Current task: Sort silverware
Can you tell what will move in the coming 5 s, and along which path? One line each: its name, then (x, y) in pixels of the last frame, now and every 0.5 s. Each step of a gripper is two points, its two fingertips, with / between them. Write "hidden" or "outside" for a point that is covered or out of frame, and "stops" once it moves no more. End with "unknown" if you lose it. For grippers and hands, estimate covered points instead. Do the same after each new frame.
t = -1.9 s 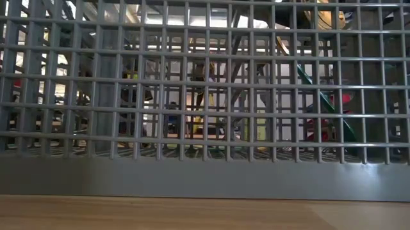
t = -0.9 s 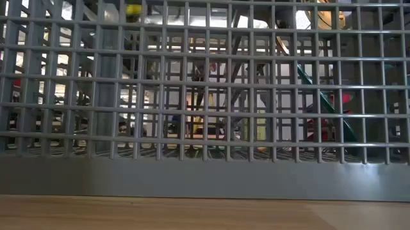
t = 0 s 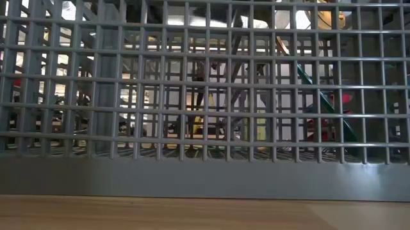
left gripper: (205, 29)/(186, 35) (211, 42)/(195, 45) (206, 43)/(199, 45) (206, 43)/(198, 44) (205, 41)/(196, 43) outside outside outside outside outside outside

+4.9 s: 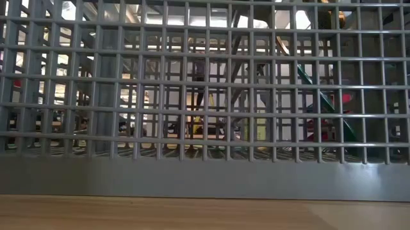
left gripper: outside outside outside outside outside outside (179, 26)/(160, 29) (149, 99)/(125, 102) (111, 113)/(86, 115) (78, 126)/(54, 126) (68, 130)/(55, 130)

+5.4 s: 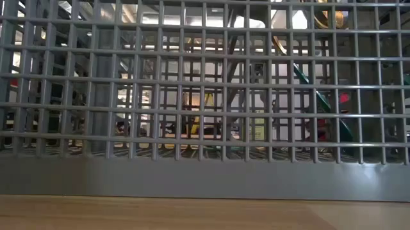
green-handled gold spoon: (56, 125) (92, 109) (127, 93) (174, 37) hidden hidden hidden hidden hidden hidden hidden
left gripper: (61, 127)/(55, 127) (96, 108)/(90, 109) (131, 89)/(124, 91) (178, 31)/(172, 33) (186, 35)/(179, 36) (194, 39)/(187, 39) stops

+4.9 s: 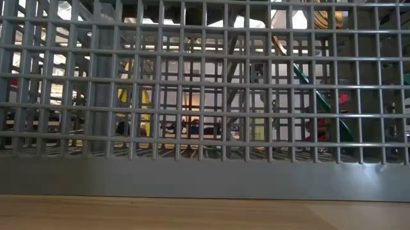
left gripper: (195, 40)/(188, 40) (196, 43)/(188, 43) (197, 49)/(188, 49) stops

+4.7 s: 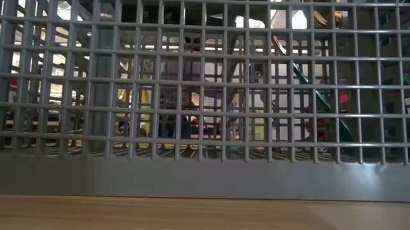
grey plastic cutlery basket: (201, 89) (199, 89) (193, 89) (193, 89) (192, 89) (192, 88) (191, 89) stops
gold utensil with dark green handle: (307, 83) (307, 83) (304, 82) (310, 79) (327, 73) (328, 73) (329, 73) (331, 72) stops
left gripper: (197, 49)/(188, 49) (197, 49)/(188, 49) (197, 49)/(188, 49) (197, 49)/(188, 49) (197, 49)/(188, 49) (197, 49)/(188, 49) (197, 49)/(188, 49) (197, 50)/(188, 50) (197, 51)/(188, 51) (203, 66)/(189, 66) (208, 106)/(186, 106)

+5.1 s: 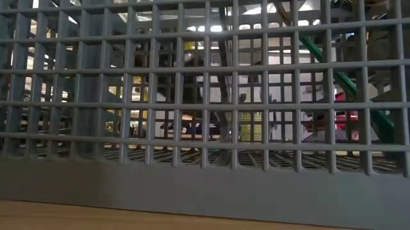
left gripper: (208, 115)/(186, 115) (217, 134)/(195, 134) (224, 140)/(206, 140) (225, 142)/(209, 142) (224, 143)/(213, 143) (222, 143)/(215, 143) (222, 143)/(215, 143) (222, 142)/(215, 142) (223, 133)/(216, 133) (225, 113)/(219, 113) (228, 93)/(222, 93)

